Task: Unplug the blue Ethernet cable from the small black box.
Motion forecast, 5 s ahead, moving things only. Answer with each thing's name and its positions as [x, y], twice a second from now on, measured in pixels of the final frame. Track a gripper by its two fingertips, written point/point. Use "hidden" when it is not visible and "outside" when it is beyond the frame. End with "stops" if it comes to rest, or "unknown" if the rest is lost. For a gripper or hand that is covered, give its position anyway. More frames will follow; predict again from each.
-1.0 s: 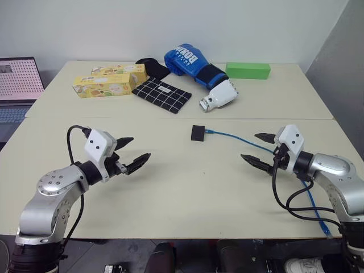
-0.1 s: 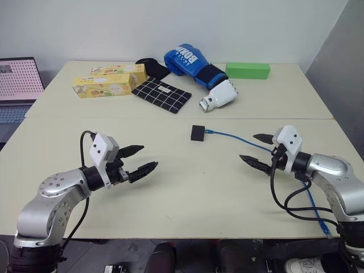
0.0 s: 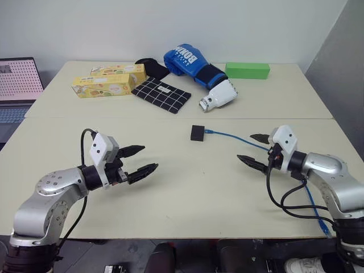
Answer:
small black box: [197, 133] [197, 133] [197, 133] [195, 132] [191, 133] [174, 148] [170, 154] [172, 154] [175, 157] [180, 162] [178, 160]
blue Ethernet cable: [286, 164] [286, 164] [286, 164] [285, 163] [282, 163] [272, 169] [269, 170] [271, 170] [275, 172] [281, 175] [280, 173]
left gripper: [145, 147]/[159, 164] [155, 148]/[164, 170] [156, 148]/[165, 170] [154, 147]/[164, 167] [152, 145]/[163, 156] [163, 149]/[172, 161] [169, 147]/[176, 157] [172, 150]/[177, 156] [176, 154]/[180, 160] [182, 160]/[184, 167] [180, 158]/[183, 165]
right gripper: [250, 136]/[237, 155] [228, 124]/[217, 139] [215, 128]/[208, 139] [211, 131]/[209, 134] [209, 128]/[208, 130] [193, 135]/[194, 139] [190, 141]/[191, 145] [192, 141]/[193, 146] [193, 144]/[192, 155] [194, 149]/[192, 162] [191, 151]/[188, 165]

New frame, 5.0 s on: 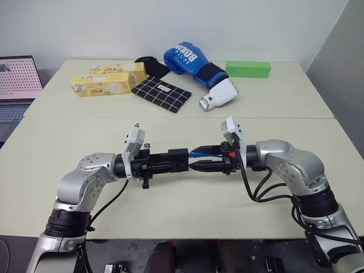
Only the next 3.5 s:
small black box: [178, 160] [178, 161] [179, 161] [173, 161] [166, 160] [159, 152] [133, 133] [128, 137]
blue Ethernet cable: [280, 173] [280, 173] [281, 173] [289, 171] [298, 169] [306, 167] [303, 169] [303, 169]
left gripper: [180, 158]/[183, 165] [180, 158]/[183, 165] [181, 158]/[183, 165] [175, 158]/[178, 164] [168, 156]/[171, 163] [160, 149]/[165, 155] [133, 130]/[140, 134] [125, 133]/[136, 135]
right gripper: [191, 151]/[188, 165] [190, 149]/[188, 163] [190, 153]/[189, 158] [203, 148]/[202, 152] [219, 140]/[219, 143] [225, 141]/[220, 148] [210, 136]/[204, 153] [193, 138]/[188, 157]

